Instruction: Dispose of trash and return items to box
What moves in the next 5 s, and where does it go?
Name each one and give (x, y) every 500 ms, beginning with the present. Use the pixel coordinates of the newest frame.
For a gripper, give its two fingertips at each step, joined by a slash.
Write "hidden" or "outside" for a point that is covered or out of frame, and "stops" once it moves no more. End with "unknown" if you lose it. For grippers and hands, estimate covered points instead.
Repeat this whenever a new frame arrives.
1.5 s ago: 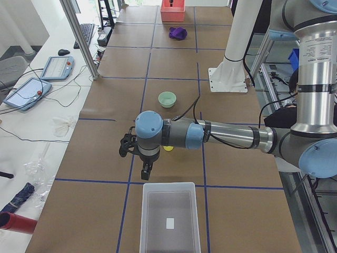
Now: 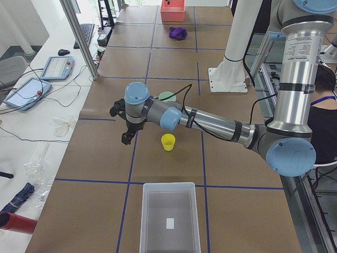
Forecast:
yellow cup: (168, 142) (168, 142) (168, 142) (168, 142) (168, 142) (169, 141) (170, 138) (168, 145) (163, 166) (164, 186) (168, 198)
robot's left gripper: (126, 141)/(139, 128) (122, 132)/(135, 120) (139, 143)/(147, 130) (155, 152)/(160, 140) (161, 150)/(164, 140) (164, 147)/(165, 144) (167, 141)/(167, 141) (163, 147)/(163, 147) (156, 173)/(156, 173) (158, 196)/(159, 196) (162, 205)/(162, 204)

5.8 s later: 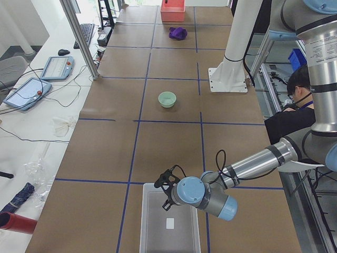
purple cloth: (178, 33) (178, 33) (178, 33) (178, 33) (178, 33) (178, 33) (178, 33) (175, 25) (171, 12) stops
robot's left gripper: (170, 199)/(170, 199) (171, 197)/(173, 195) (164, 197)/(174, 188) (147, 177)/(160, 164) (134, 163)/(148, 151) (130, 159)/(144, 147) (128, 157)/(142, 145) (127, 156)/(142, 145) (127, 155)/(142, 144) (126, 154)/(141, 142) (125, 151)/(140, 139)
robot's right gripper: (166, 5)/(164, 2) (166, 5)/(164, 2) (166, 5)/(163, 2) (165, 9)/(162, 5) (171, 20)/(170, 16) (177, 30)/(176, 26) (180, 36)/(179, 34) (177, 31)/(177, 31) (171, 11)/(171, 11) outside outside

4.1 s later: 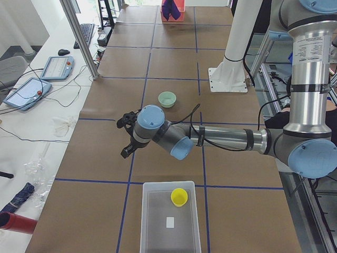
light green bowl: (167, 100) (167, 100) (167, 100) (167, 100) (167, 100) (167, 100) (167, 100) (166, 99) (158, 97) (147, 112) (148, 143)
robot's left gripper: (127, 155)/(142, 144) (126, 153)/(141, 142) (125, 148)/(139, 137) (134, 121)/(144, 108) (153, 108)/(157, 95) (162, 108)/(161, 99) (166, 110)/(165, 103) (169, 106)/(169, 104) (159, 103)/(159, 103) (141, 115)/(141, 115) (129, 160)/(129, 159)
robot's right gripper: (170, 5)/(170, 5) outside outside outside (170, 1)/outside stops

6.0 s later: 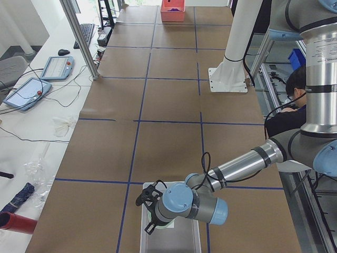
light green bowl: (161, 217) (160, 221) (160, 226) (159, 230) stops
robot's left gripper: (152, 224)/(152, 223) (155, 229)/(158, 225) (139, 212)/(151, 195) (132, 165)/(141, 148) (150, 178)/(153, 159) (158, 186)/(160, 167) (154, 183)/(160, 164) stops
robot's right gripper: (169, 4)/outside (169, 4)/outside (169, 4)/outside (170, 4)/outside (175, 6)/(174, 3) stops

